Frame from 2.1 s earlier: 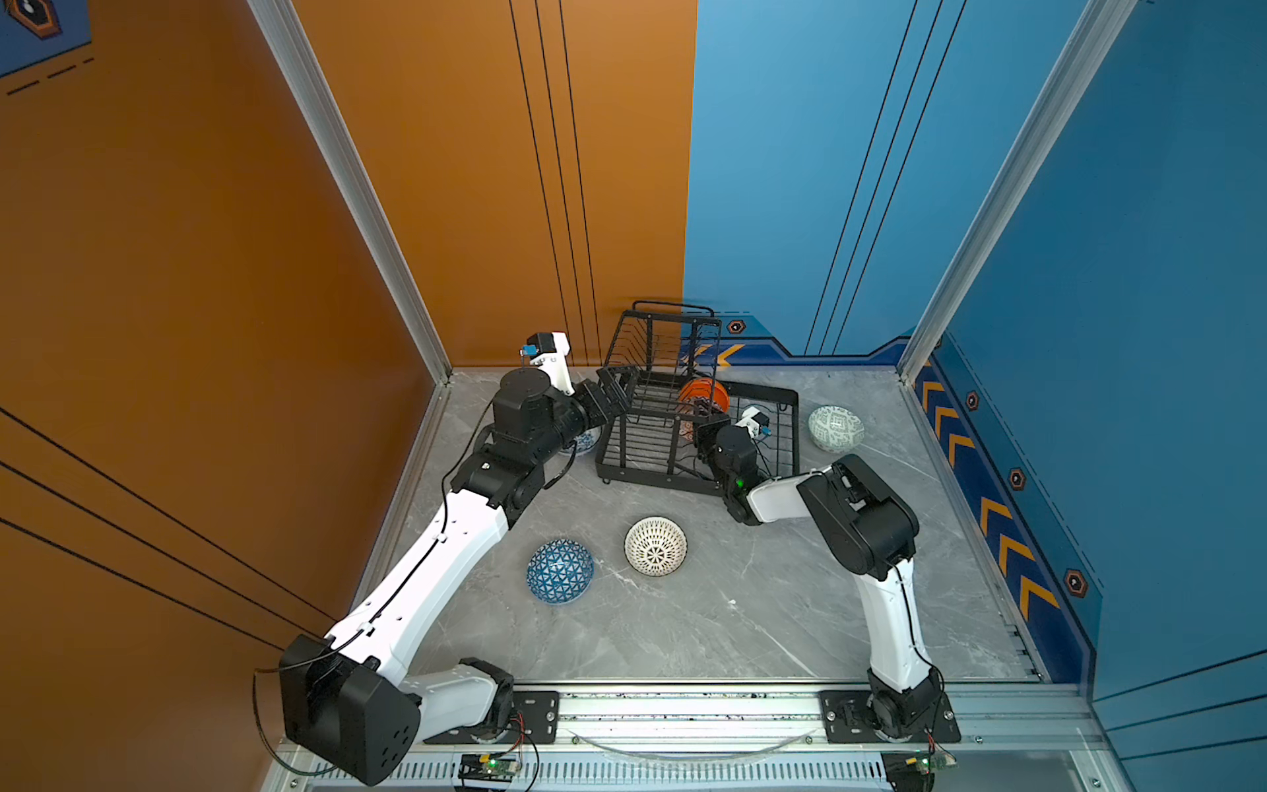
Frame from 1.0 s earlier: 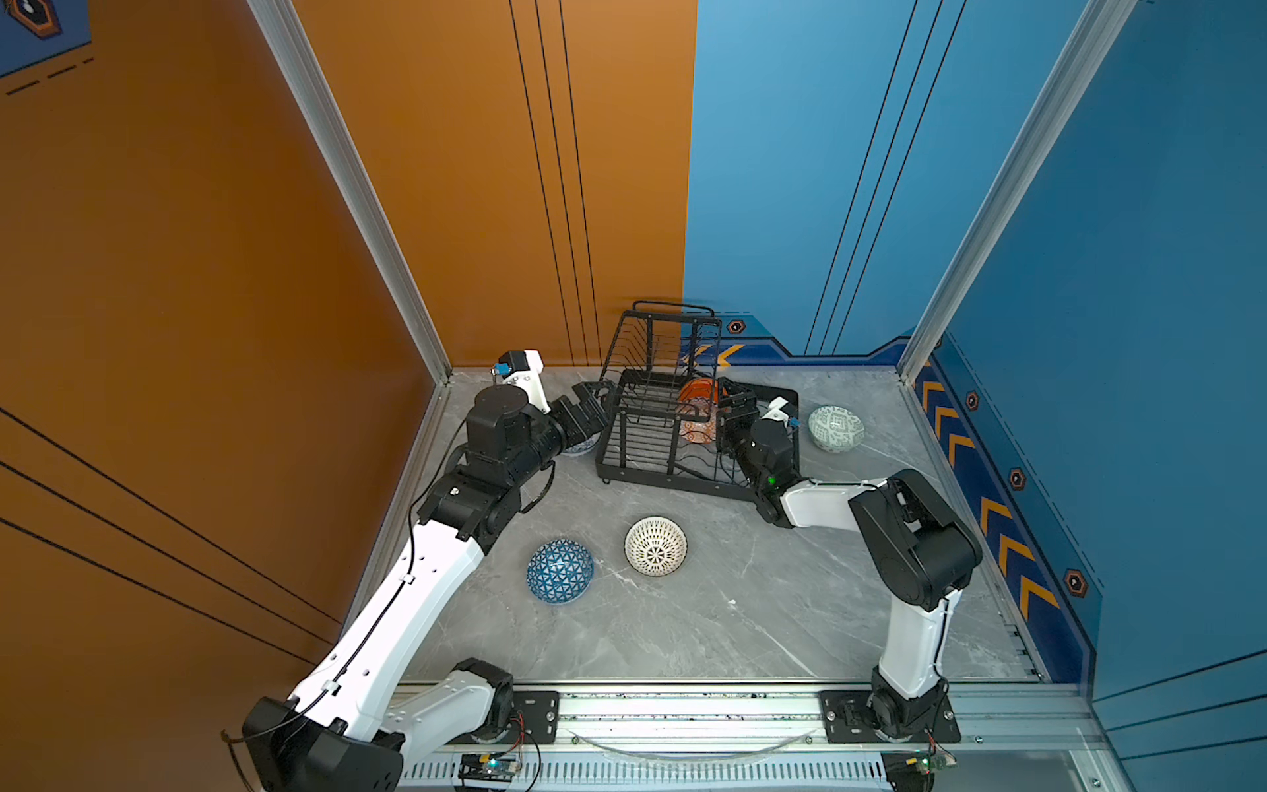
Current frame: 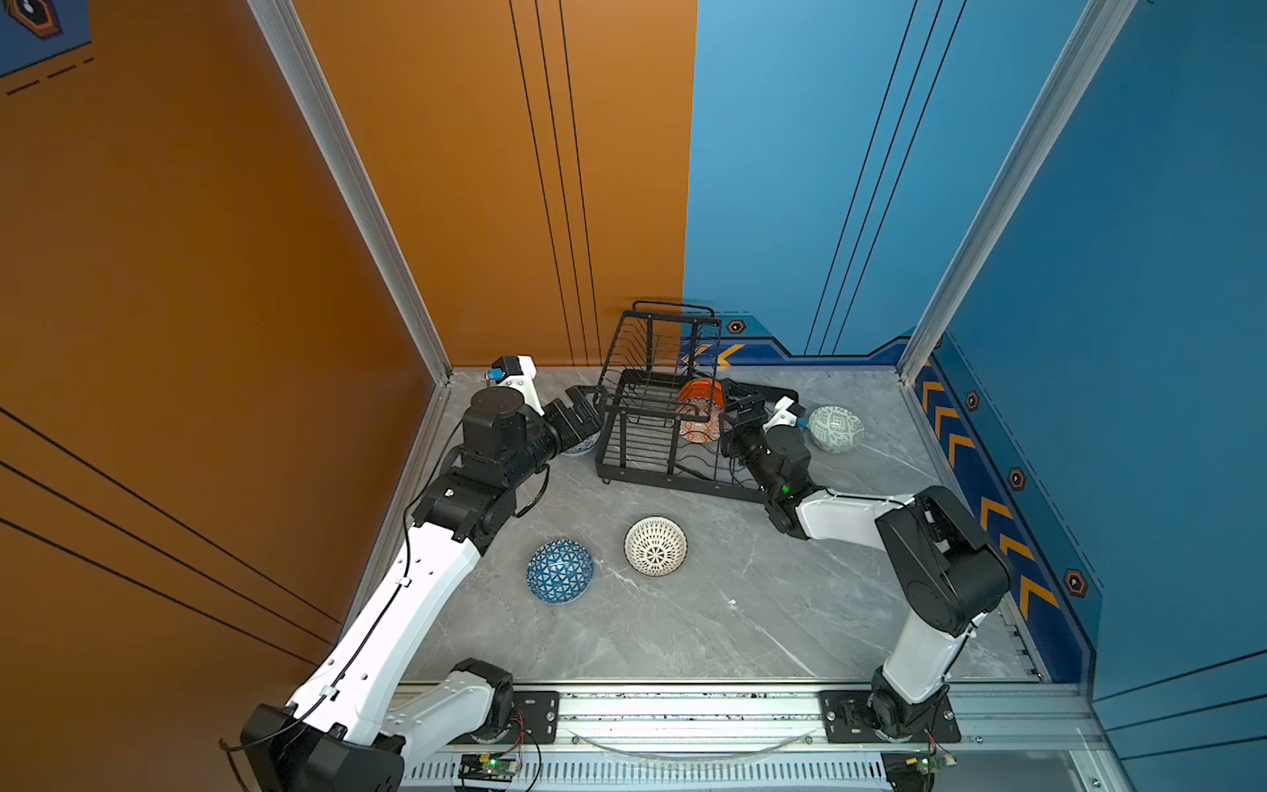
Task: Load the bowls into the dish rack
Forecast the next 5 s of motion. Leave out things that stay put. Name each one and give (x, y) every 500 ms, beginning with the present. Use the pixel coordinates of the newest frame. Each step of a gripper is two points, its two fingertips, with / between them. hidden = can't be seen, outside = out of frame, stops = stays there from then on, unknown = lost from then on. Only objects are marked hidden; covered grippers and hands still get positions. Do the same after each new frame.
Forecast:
robot's left gripper: (566, 413)/(605, 390) (561, 415)/(600, 392) (562, 423)/(599, 398) (546, 459)/(581, 431) (537, 474)/(571, 444) (532, 485)/(564, 455) (531, 504)/(564, 471) (525, 529)/(560, 495) (528, 549)/(562, 514) (526, 570)/(561, 534) (525, 585)/(562, 549)
robot's right gripper: (724, 381)/(721, 414) (729, 384)/(728, 416) (742, 394)/(741, 426) (741, 399)/(754, 429) (728, 410)/(750, 437) (731, 415)/(757, 440) (736, 418)/(763, 441) (730, 423)/(761, 444) (728, 428)/(763, 444) (721, 437)/(761, 447) (719, 445)/(763, 452)

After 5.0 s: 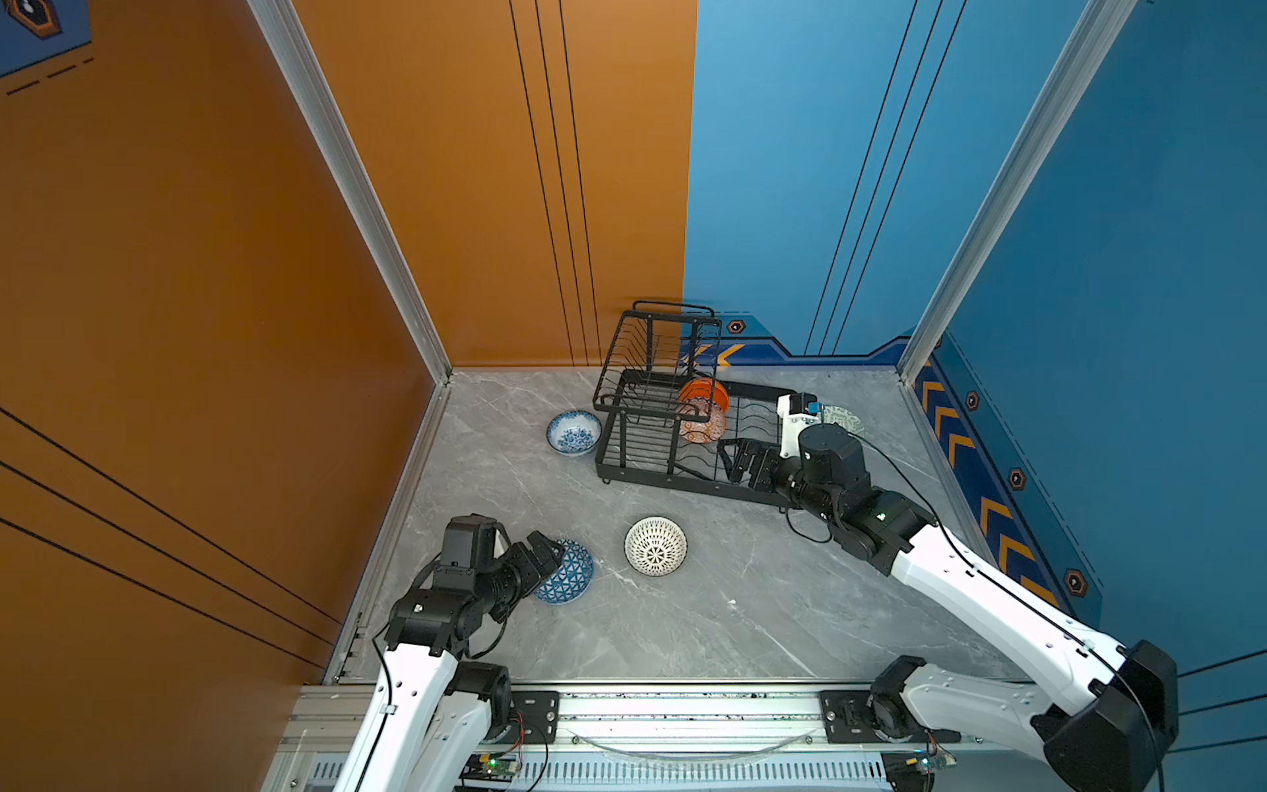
dark blue patterned bowl: (560, 570) (560, 570) (560, 570) (560, 570) (560, 570) (560, 567) (548, 536) (534, 471) (545, 424) (560, 413) (562, 412)
robot's left gripper: (525, 586)/(562, 550) (497, 602)/(536, 561) (489, 608)/(529, 566) (497, 617)/(535, 580) (526, 597)/(542, 584) (535, 586)/(538, 584) (524, 561)/(527, 559) (486, 480)/(488, 478) (506, 430)/(509, 429) (524, 416)/(528, 415) (529, 413)/(532, 412)
robot's right gripper: (719, 445)/(762, 452) (717, 451)/(760, 457) (717, 450)/(759, 456) (718, 457)/(760, 463) (719, 457)/(761, 463) (720, 459)/(761, 464) (703, 453)/(749, 455) (639, 406)/(679, 421) (574, 372)/(604, 396) (550, 365)/(572, 389) (546, 370)/(561, 388)

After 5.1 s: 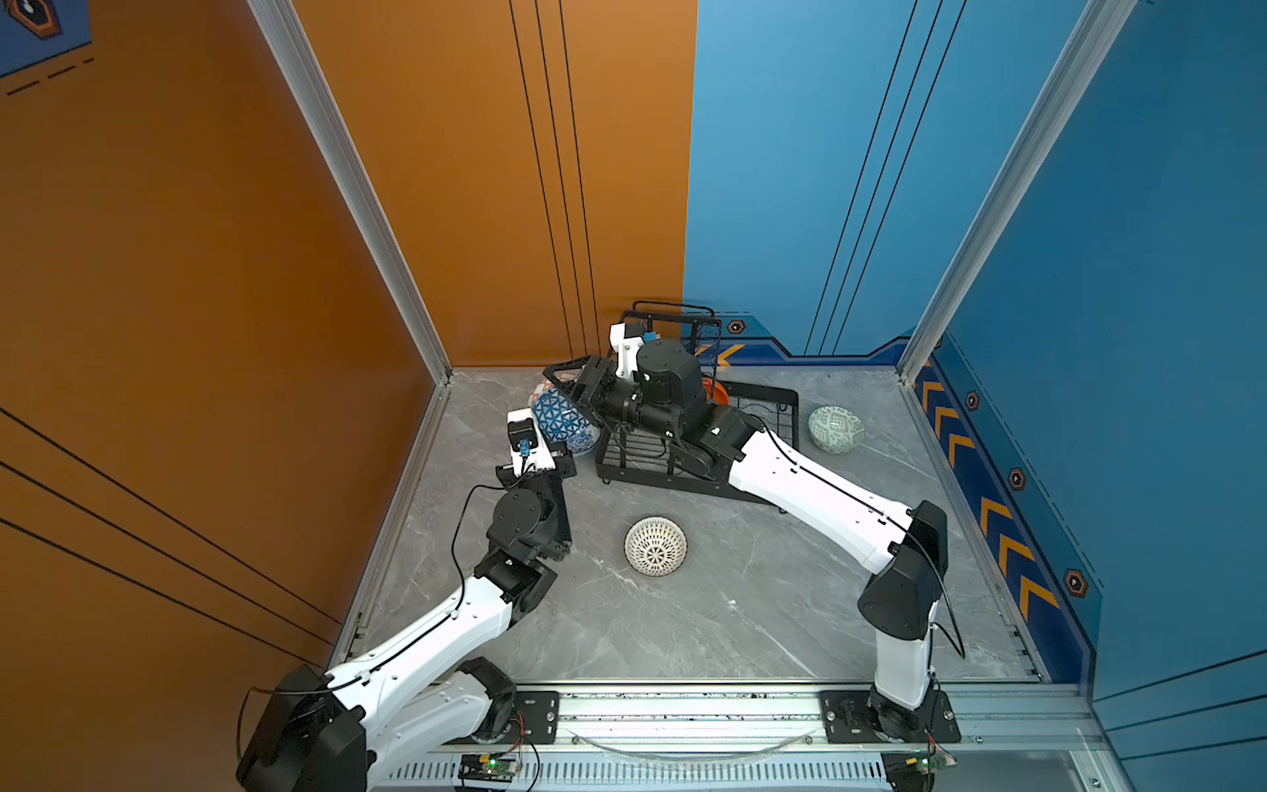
dark blue patterned bowl: (562, 412) (562, 414) (562, 416) (561, 412) (569, 395) (590, 376) (639, 337) (765, 355) (772, 410) (736, 421) (713, 435)
robot's left gripper: (528, 414)/(532, 413) (529, 414)/(533, 414) (529, 419)/(532, 418) (524, 425)/(528, 424) (490, 436)/(550, 421) (473, 444)/(536, 425) (500, 419)/(563, 408) (558, 402)/(614, 399) (583, 405)/(636, 404) (594, 398)/(644, 394) (586, 396)/(632, 388)
robot's right gripper: (546, 371)/(560, 387) (544, 376)/(554, 387) (540, 388)/(543, 391) (536, 393)/(539, 397) (554, 381)/(556, 383) (559, 366)/(561, 367) (622, 327)/(623, 328) (772, 355)/(773, 357) (771, 390)/(771, 392) (727, 405)/(728, 407) (712, 417)/(712, 419)

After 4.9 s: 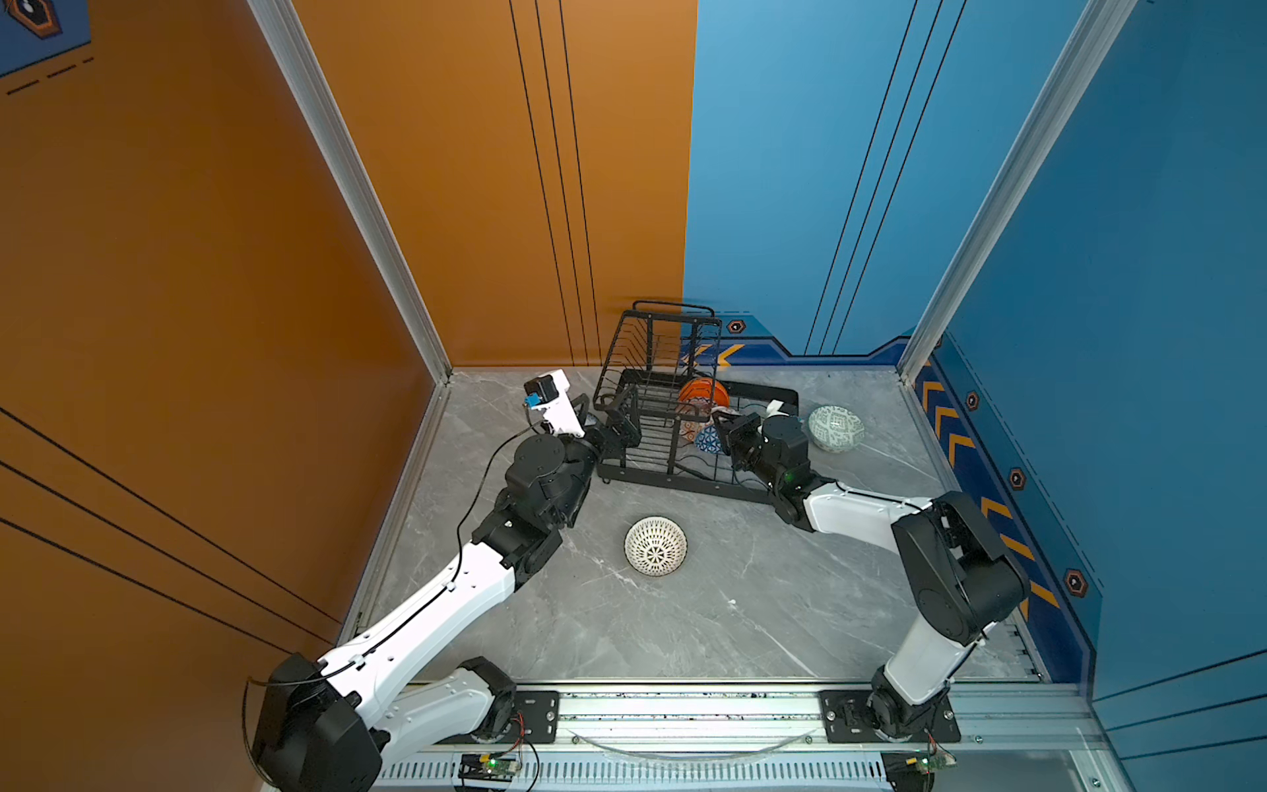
robot's left gripper: (588, 396)/(634, 389) (577, 393)/(621, 384) (581, 404)/(621, 393) (573, 411)/(614, 399) (572, 414)/(613, 403) (570, 416)/(610, 404) (567, 416)/(607, 403) (561, 418)/(600, 403) (569, 421)/(605, 404) stops
robot's right gripper: (714, 414)/(714, 416) (695, 428)/(696, 430) (689, 428)/(689, 429) (692, 425)/(692, 427) (694, 426)/(694, 428) (696, 421)/(697, 423) (696, 421)/(697, 423) (697, 424)/(698, 426) (697, 418)/(698, 419) stops

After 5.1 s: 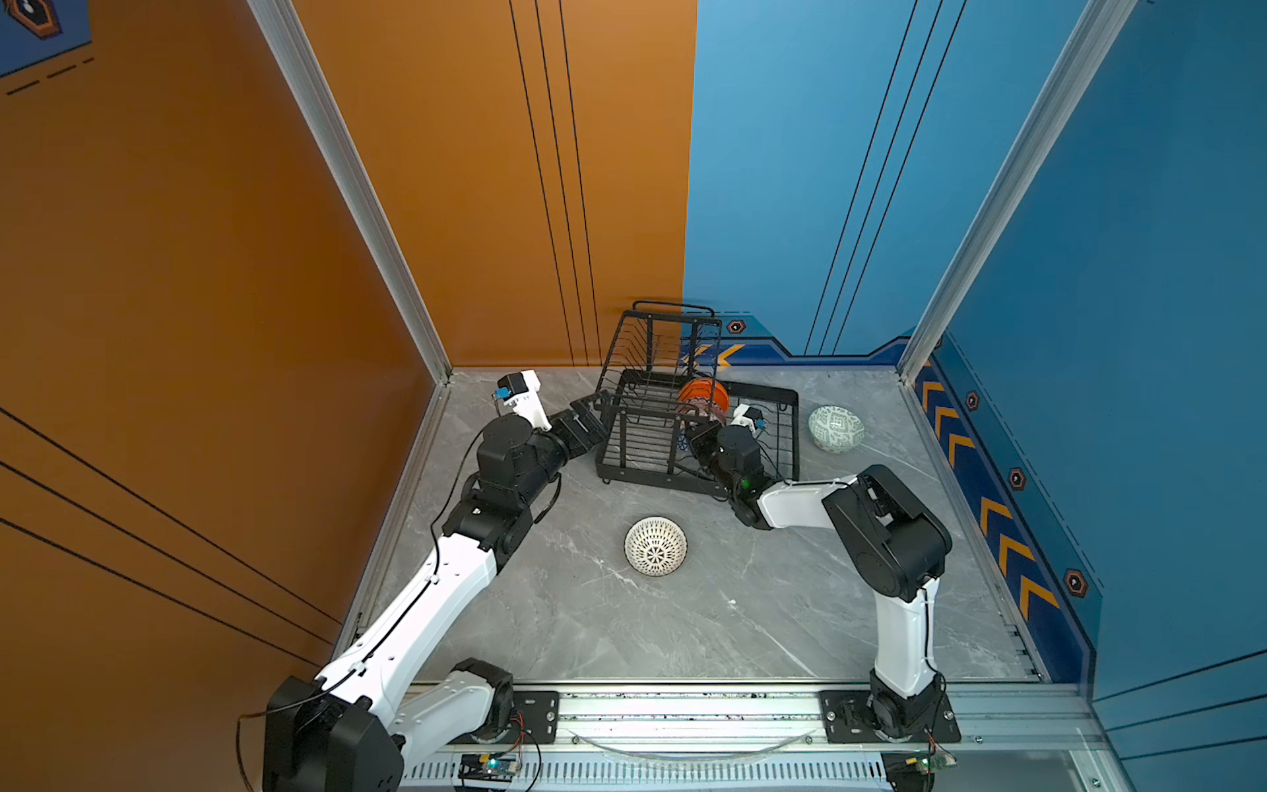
robot's left gripper: (572, 411)/(607, 394) (572, 411)/(608, 394) (574, 412)/(609, 395) (575, 412)/(610, 395) (574, 414)/(608, 396) (575, 413)/(608, 395) (575, 413)/(608, 395) (575, 413)/(608, 394) (576, 419)/(609, 400) (528, 448)/(556, 415) (498, 479)/(520, 439)
robot's right gripper: (688, 418)/(689, 420) (685, 423)/(686, 424) (684, 429)/(685, 431) (684, 432)/(686, 436) (683, 430)/(685, 436) (685, 421)/(688, 431) (704, 428)/(709, 442) (755, 419)/(767, 452) (786, 408)/(810, 443) (767, 419)/(806, 445) (744, 419)/(791, 434)

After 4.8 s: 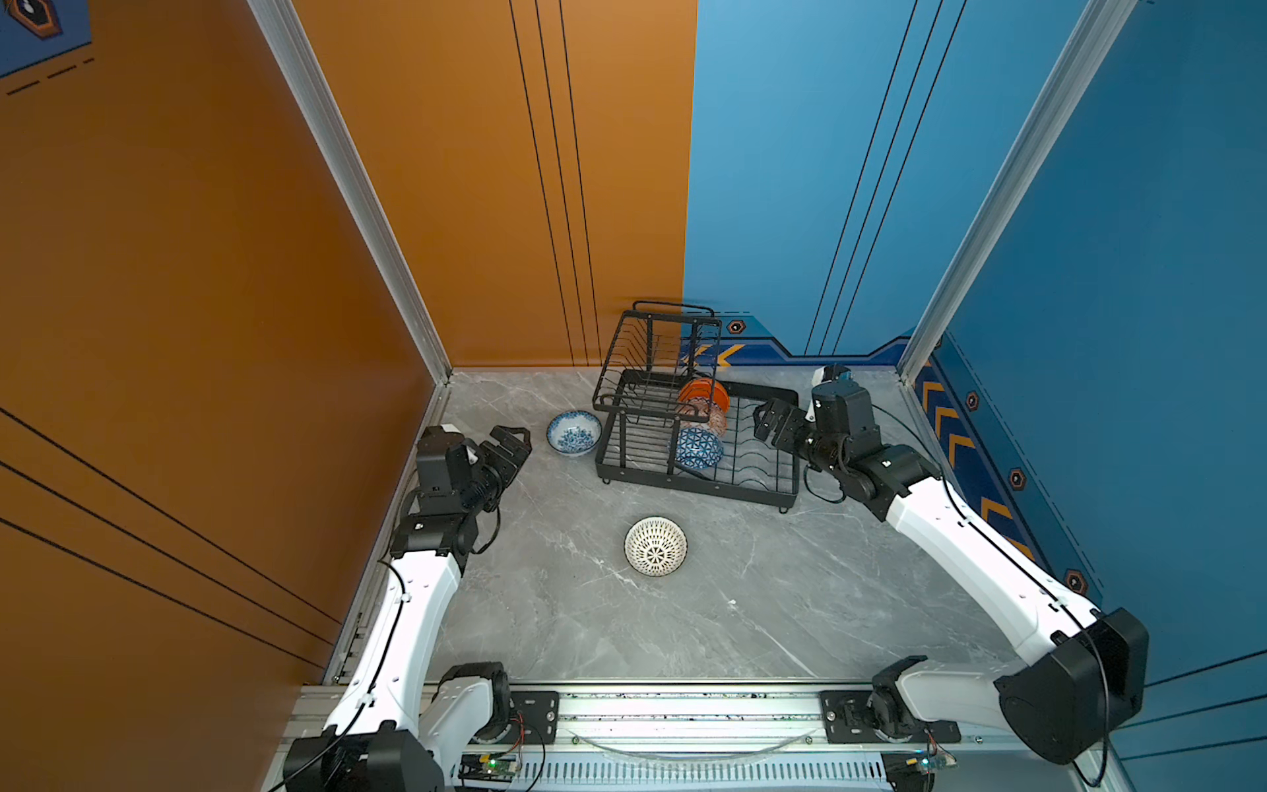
white bowl with blue flowers: (574, 432) (574, 432) (574, 432) (574, 432) (574, 432) (576, 435) (544, 420) (519, 386) (553, 369) (580, 357) (593, 358)
robot's left gripper: (502, 471)/(526, 432) (497, 486)/(521, 446) (509, 456)/(538, 422) (539, 452)/(565, 434) (549, 451)/(564, 442) (555, 449)/(558, 448) (525, 442)/(528, 441) (498, 402)/(501, 400) (510, 377)/(513, 375) (547, 359)/(551, 359) (560, 360)/(564, 360)
robot's right gripper: (756, 412)/(801, 431) (738, 425)/(787, 436) (736, 421)/(783, 432) (753, 420)/(798, 435) (757, 422)/(800, 438) (760, 424)/(802, 442) (754, 418)/(796, 434) (732, 369)/(772, 388) (633, 323)/(661, 348) (579, 322)/(600, 350) (580, 322)/(591, 341)

